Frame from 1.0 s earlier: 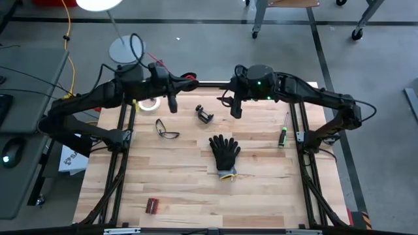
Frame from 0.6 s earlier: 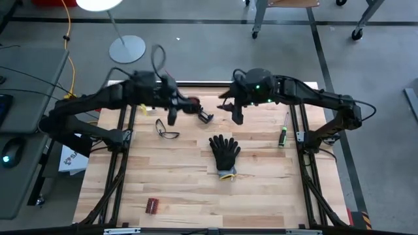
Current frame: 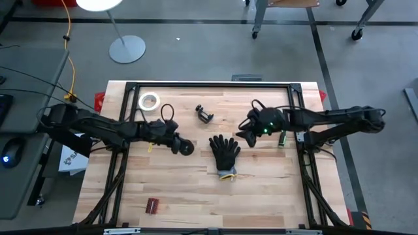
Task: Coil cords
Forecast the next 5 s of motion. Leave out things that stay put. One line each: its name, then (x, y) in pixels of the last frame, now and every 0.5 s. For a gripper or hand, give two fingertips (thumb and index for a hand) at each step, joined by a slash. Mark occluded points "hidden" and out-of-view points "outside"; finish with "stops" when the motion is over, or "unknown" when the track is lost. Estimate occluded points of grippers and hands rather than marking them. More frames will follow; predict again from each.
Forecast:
black spool of red wire: (186, 148) (192, 151) (196, 152) stops
robot's left gripper: (189, 143)/(189, 143) (195, 146)/(195, 146) (196, 143)/(199, 144) (204, 122)/(205, 121) (174, 108)/(174, 108) (171, 123)/(171, 123) (173, 140)/(173, 140) stops
robot's right gripper: (236, 134)/(239, 129) (234, 131)/(238, 126) (234, 131)/(238, 127) (238, 124)/(242, 119) (257, 122)/(257, 122) (243, 132)/(243, 132) (245, 131)/(245, 131) (250, 133)/(250, 133) (251, 137)/(251, 137) (260, 137)/(260, 137) (261, 129)/(261, 129)

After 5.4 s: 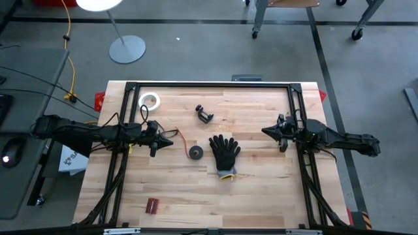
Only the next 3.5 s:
human hand: outside outside outside (0, 206)/(9, 191) (0, 175)/(8, 159) (0, 155)/(7, 140) stops
robot's left gripper: (172, 143)/(172, 143) (166, 139)/(166, 139) stops

